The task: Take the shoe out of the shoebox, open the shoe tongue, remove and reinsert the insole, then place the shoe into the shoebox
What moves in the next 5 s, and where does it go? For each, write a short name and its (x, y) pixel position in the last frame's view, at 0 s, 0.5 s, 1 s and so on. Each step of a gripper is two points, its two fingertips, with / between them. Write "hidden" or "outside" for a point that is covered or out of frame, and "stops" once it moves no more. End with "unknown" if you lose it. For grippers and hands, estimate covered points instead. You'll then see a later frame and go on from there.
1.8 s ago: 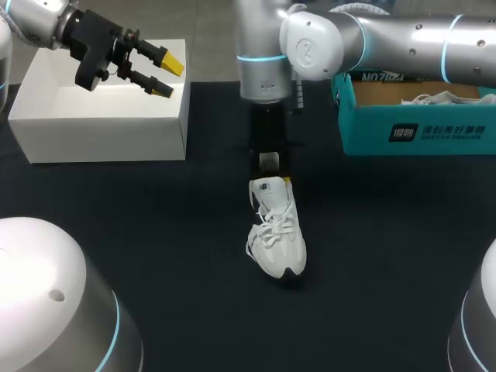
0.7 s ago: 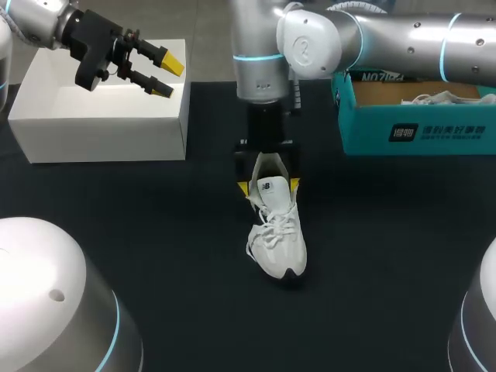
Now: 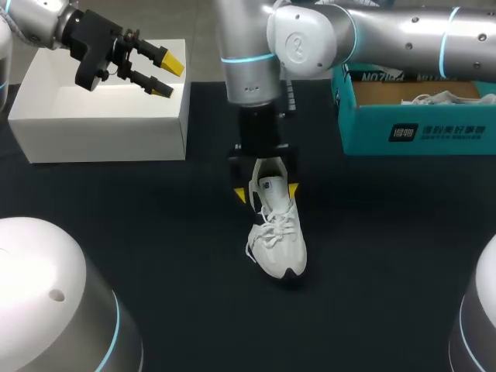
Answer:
robot's right gripper: (248, 203)/(288, 199) (252, 210)/(283, 208) (274, 206)/(275, 206) (276, 203)/(276, 203) (275, 204)/(275, 204) (283, 204)/(283, 204) (281, 188)/(281, 188) (273, 182)/(273, 182) (272, 177)/(272, 177) (273, 162)/(273, 162) (281, 147)/(281, 147)

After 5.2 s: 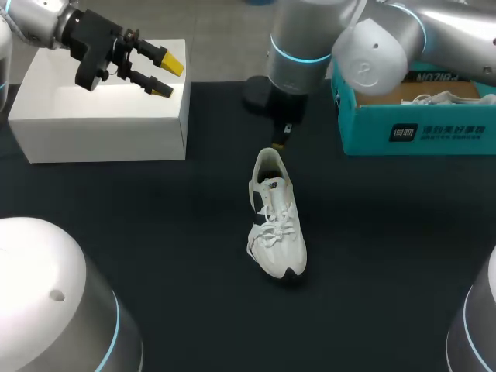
white sneaker: (276, 218) (276, 218) (276, 218) (276, 218) (276, 218) (275, 215) (274, 212) (264, 197) (278, 173) (296, 149) (296, 145)
robot's right gripper: (278, 147)/(278, 147) (277, 147)/(277, 147) (265, 146)/(265, 144) (267, 163)/(268, 141) (270, 168)/(269, 144) (270, 168)/(266, 146) (267, 170)/(267, 160) (263, 156)/(263, 152) (277, 127)/(277, 123) (287, 93)/(287, 89) (285, 89)/(285, 85)

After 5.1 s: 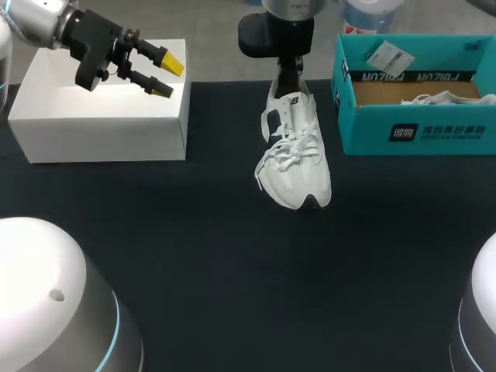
white sneaker: (295, 146) (312, 134) (357, 116) (410, 103) (426, 100) (428, 97) (449, 85) (463, 70) (463, 60) (446, 54) (433, 40)
robot's right gripper: (286, 89)/(285, 85) (285, 84)/(284, 79) (338, 63)/(337, 59) (399, 54)/(399, 51) (418, 57)/(418, 53) (427, 54)/(427, 50) (448, 35)/(449, 31) (474, 21)/(474, 17) (477, 18)/(477, 15) (479, 20)/(481, 17) (481, 18)/(485, 16)

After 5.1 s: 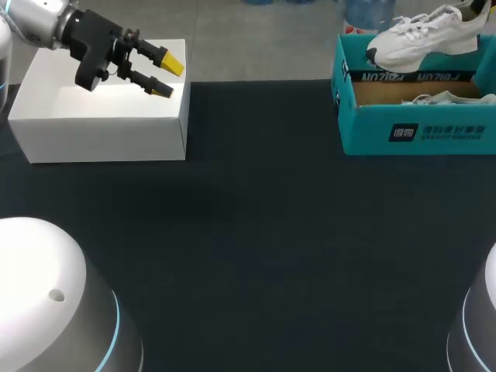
white sneaker: (430, 37) (430, 36) (426, 22) (426, 36) (423, 54) (419, 64) (418, 77) (415, 84) stops
robot's right gripper: (481, 18)/(485, 16) (485, 23)/(489, 21) (484, 19)/(489, 18) (484, 35)/(489, 34) (479, 48)/(484, 47) (476, 61)/(480, 60) (473, 74)/(478, 73) (469, 88)/(473, 87) (467, 90)/(475, 89) (453, 78)/(486, 73) (445, 55)/(482, 52)

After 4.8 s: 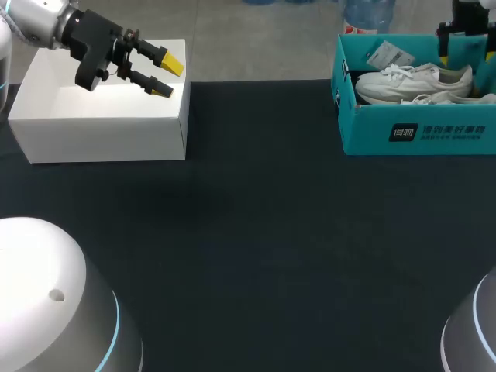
robot's left gripper: (181, 73)/(172, 93) (181, 73)/(172, 93) (181, 73)/(172, 93) (182, 68)/(171, 92) (187, 36)/(167, 74) (191, 21)/(174, 66) (187, 18)/(179, 61) (162, 45)/(168, 82) (147, 54)/(168, 84) (142, 60)/(165, 91) (132, 66)/(161, 90)
robot's right gripper: (447, 63)/(483, 60) (442, 50)/(479, 48) (431, 65)/(470, 64) (433, 68)/(472, 67) stops

